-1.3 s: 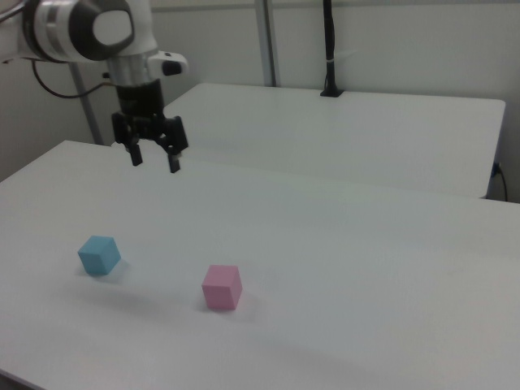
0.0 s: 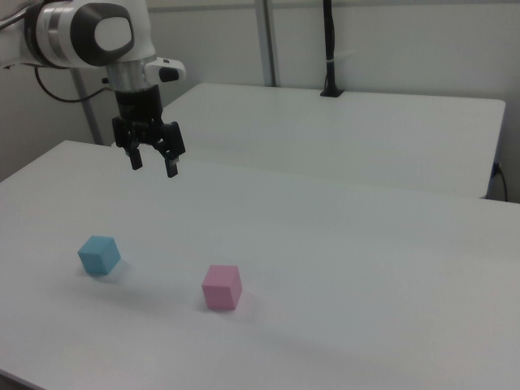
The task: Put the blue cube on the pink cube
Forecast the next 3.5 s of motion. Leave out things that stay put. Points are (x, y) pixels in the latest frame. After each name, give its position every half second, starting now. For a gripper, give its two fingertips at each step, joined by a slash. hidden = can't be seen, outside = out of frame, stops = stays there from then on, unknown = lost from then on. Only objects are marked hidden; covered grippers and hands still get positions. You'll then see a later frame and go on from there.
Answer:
blue cube: (99, 255) (98, 255) (98, 255) (109, 241) (138, 203) (206, 226) (213, 242) (220, 258)
gripper: (172, 176)/(140, 169) (136, 177)/(103, 174) (117, 232)/(86, 231) (110, 258)/(90, 258) (150, 210)/(128, 208) (222, 236)/(198, 233) (239, 267)/(215, 265) (238, 270)/(214, 268)

